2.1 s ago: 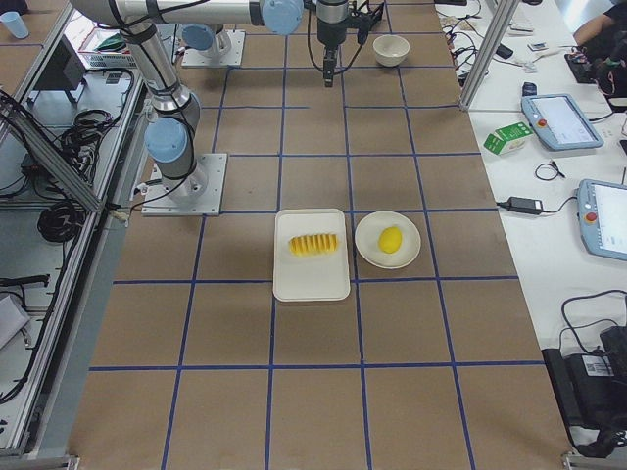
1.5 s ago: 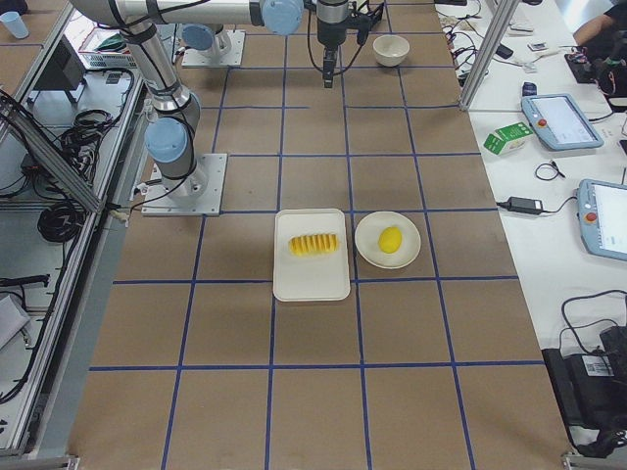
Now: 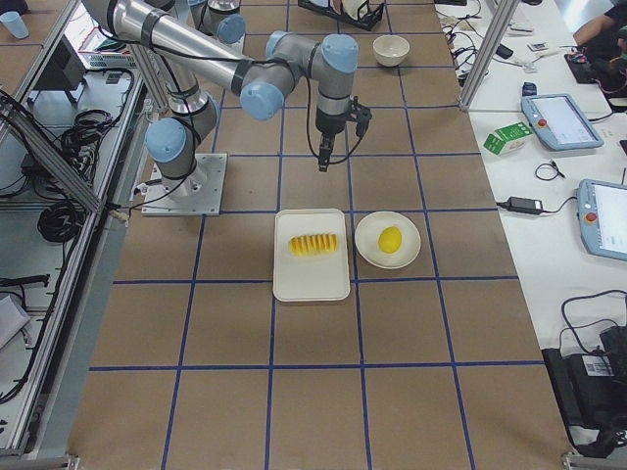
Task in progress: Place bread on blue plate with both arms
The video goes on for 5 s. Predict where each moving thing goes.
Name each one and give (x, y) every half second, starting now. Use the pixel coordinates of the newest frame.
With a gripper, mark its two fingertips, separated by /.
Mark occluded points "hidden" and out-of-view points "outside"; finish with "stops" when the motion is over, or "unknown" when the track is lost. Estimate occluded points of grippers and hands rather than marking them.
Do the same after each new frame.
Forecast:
yellow ridged bread: (313, 244) (313, 244) (314, 244) (314, 244) (315, 244) (316, 244) (325, 226) (334, 206) (342, 163) (344, 145) (344, 134)
right gripper: (322, 171)/(323, 165) (323, 213)/(323, 206) (323, 252)/(323, 244) (322, 251)/(322, 244) (321, 251)/(321, 244) (321, 250)/(321, 243) (330, 231)/(330, 224) (339, 209)/(339, 203) (347, 166)/(347, 159) (349, 147)/(349, 141) (349, 136)/(349, 130)

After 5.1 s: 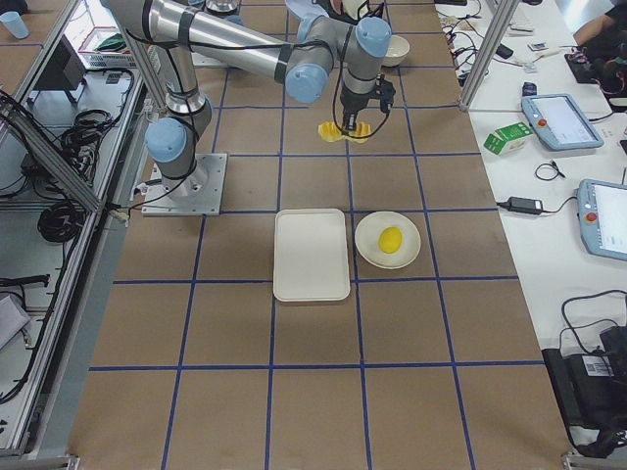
yellow ridged bread: (344, 132) (344, 129) (345, 127) (343, 126) (342, 123) (341, 94) (342, 88) (344, 82) (344, 88) (344, 97) (343, 104)
blue plate: (308, 7) (330, 45) (346, 76) (347, 92) (343, 100) stops
right gripper: (349, 134)/(349, 128) (349, 131)/(349, 125) (348, 129)/(348, 123) (347, 128)/(347, 122) (346, 125)/(346, 119) (345, 96)/(345, 90) (346, 90)/(346, 84) (347, 84)/(347, 79) (346, 90)/(346, 86) (346, 97)/(346, 92) (346, 100)/(346, 92)
left gripper: outside outside (343, 63)/(343, 58) (343, 76)/(343, 71) (338, 71)/(338, 64) outside outside outside outside outside outside

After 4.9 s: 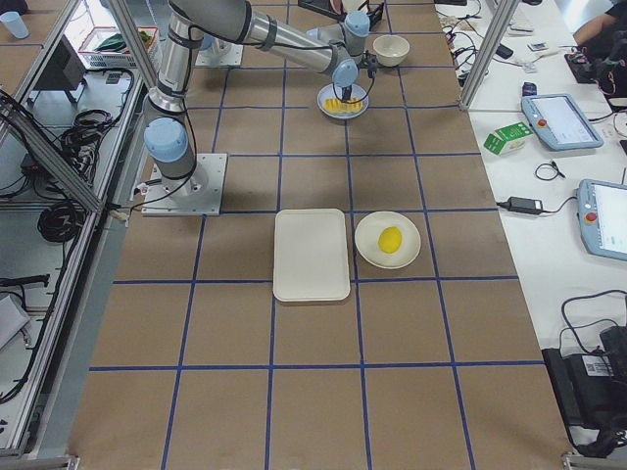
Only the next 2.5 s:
right gripper: (346, 100)/(346, 92) (350, 98)/(350, 91) (354, 95)/(354, 89) (348, 93)/(348, 88) (340, 91)/(340, 86) (335, 90)/(335, 85)

